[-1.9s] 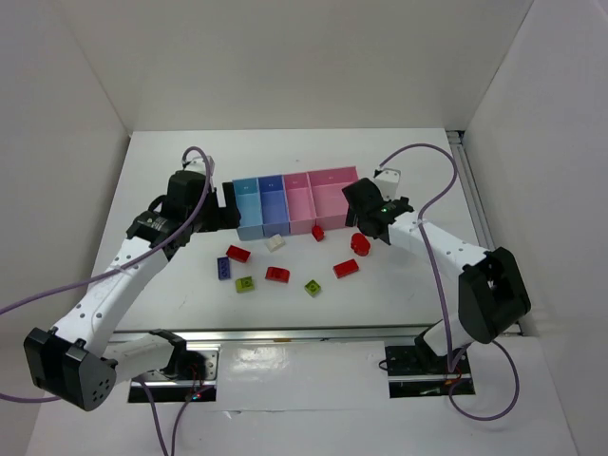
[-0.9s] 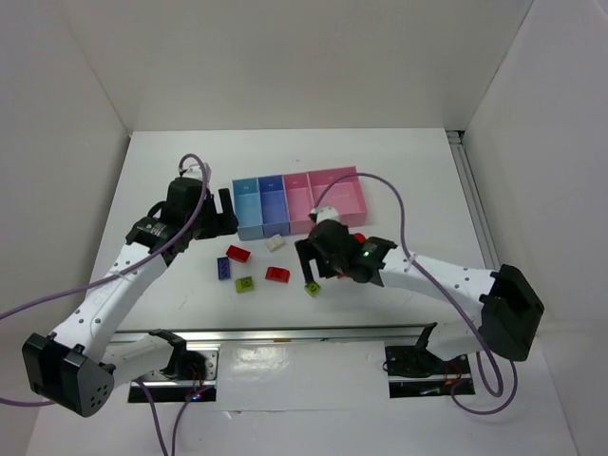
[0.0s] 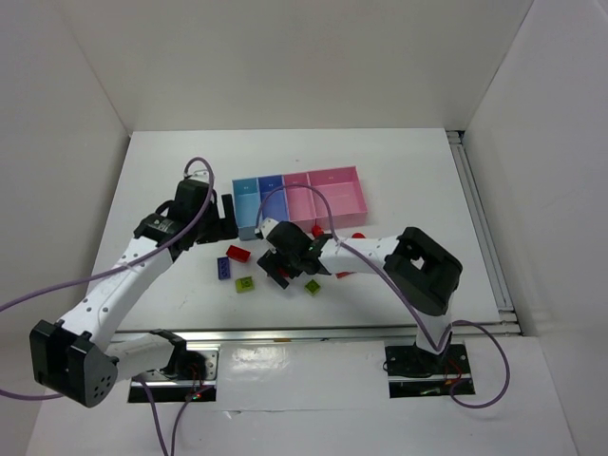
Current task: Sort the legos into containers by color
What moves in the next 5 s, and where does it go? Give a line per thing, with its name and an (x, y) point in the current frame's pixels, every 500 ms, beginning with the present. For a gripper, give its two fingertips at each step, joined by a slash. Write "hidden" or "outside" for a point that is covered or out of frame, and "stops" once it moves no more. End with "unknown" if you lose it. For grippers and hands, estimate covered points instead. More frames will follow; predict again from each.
red curved lego brick: (277, 275) hidden hidden hidden (330, 205) (330, 202) (331, 201) (331, 201) (331, 201) hidden hidden
robot's left gripper: (205, 233)/(235, 229) (199, 233)/(231, 229) (199, 231)/(231, 227) (199, 230)/(229, 226) (205, 237)/(233, 231) (220, 259)/(246, 254) (226, 275)/(252, 268) (231, 288)/(256, 281) (237, 287)/(253, 283) (237, 284)/(253, 280) (239, 245)/(256, 241)
robot's right gripper: (279, 278)/(297, 257) (277, 275)/(287, 263) (282, 267)/(289, 259) (331, 200)/(342, 198) (322, 194)/(346, 191) (299, 261)/(323, 251) (299, 287)/(320, 273) (309, 291)/(318, 285) (291, 241)/(301, 236) (277, 203)/(287, 199) (264, 195)/(284, 188)

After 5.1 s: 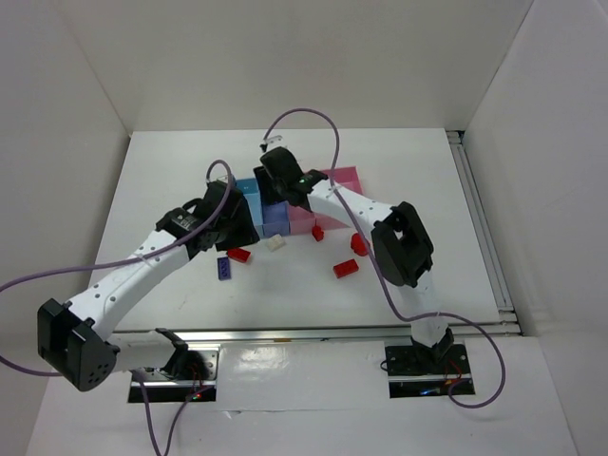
red rectangular lego brick: (346, 269) (346, 269) (346, 269) (346, 269) (346, 269) (337, 264) hidden hidden (347, 197) stops
robot's left gripper: (239, 242)/(256, 238) (255, 211)/(272, 207) (264, 192)/(286, 187) (254, 195)/(277, 190) (236, 198)/(260, 193) (239, 200)/(262, 198) (238, 202)/(262, 200) (232, 240)/(255, 236) (212, 272)/(236, 262) (214, 276)/(225, 270) (215, 237)/(226, 232)
robot's right gripper: (268, 194)/(288, 187) (358, 162)/(383, 165) (376, 185)/(404, 190) (359, 226)/(385, 229) (338, 261)/(363, 271) (329, 256)/(345, 267) (335, 249)/(345, 255) (338, 180)/(350, 184) (330, 173)/(355, 181) (336, 173)/(360, 181) (347, 176)/(371, 185)

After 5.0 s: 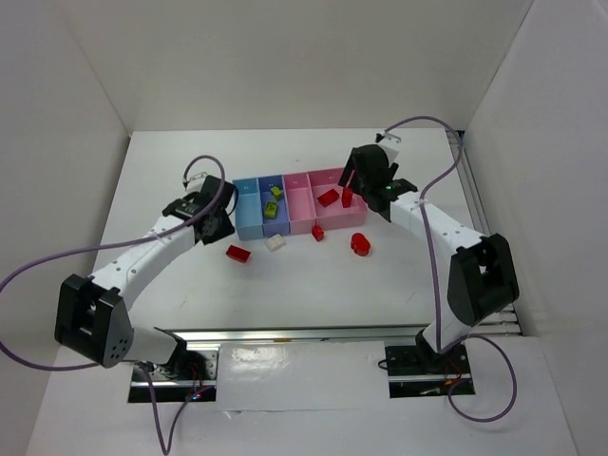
white lego brick: (275, 243) (275, 243) (275, 243) hidden hidden hidden hidden hidden (300, 205) stops
robot's left gripper: (215, 236)/(226, 232) (236, 210)/(252, 206) (228, 207)/(256, 199) (218, 190)/(247, 180) (216, 193)/(246, 184) (211, 198)/(240, 188) (206, 236)/(233, 226) (218, 257)/(243, 245) (227, 262)/(250, 251) (236, 259)/(247, 254) (262, 249)/(274, 247)
robot's right gripper: (348, 176)/(371, 185) (345, 205)/(369, 211) (305, 240)/(328, 238) (270, 254)/(294, 242) (265, 249)/(285, 237) (268, 243)/(281, 235) (285, 205)/(300, 199) (289, 197)/(313, 191) (302, 189)/(329, 184) (324, 214)/(353, 212) (350, 233)/(379, 235)

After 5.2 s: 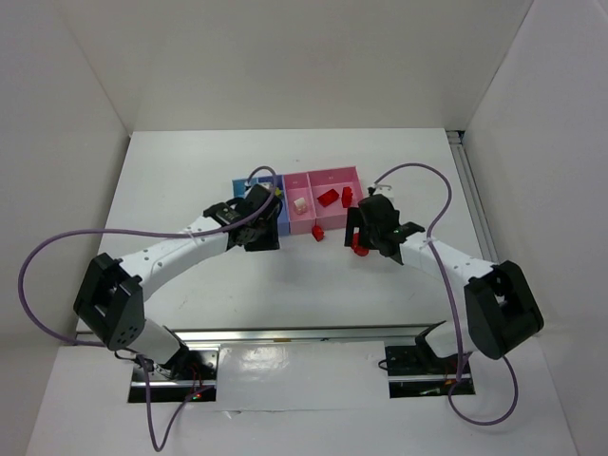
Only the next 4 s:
red rounded lego piece: (360, 244) hidden hidden hidden (351, 202) stops
small red lego brick: (317, 233) (317, 233) (317, 233) (317, 233) hidden hidden hidden hidden (344, 194)
robot's left gripper: (264, 247)/(276, 246) (295, 214)/(307, 215) (318, 199)/(344, 200) (282, 213)/(309, 212) (299, 249)/(325, 247) (308, 238)/(329, 235) (314, 234)/(322, 233) (335, 208)/(343, 208) (328, 190)/(355, 189)
robot's right gripper: (350, 237)/(378, 239) (352, 242)/(368, 243) (364, 232)/(381, 235) (347, 196)/(364, 199) (356, 185)/(381, 191) (379, 191)/(406, 199) (378, 199)/(404, 207) (387, 196)/(413, 205) (394, 201)/(421, 212)

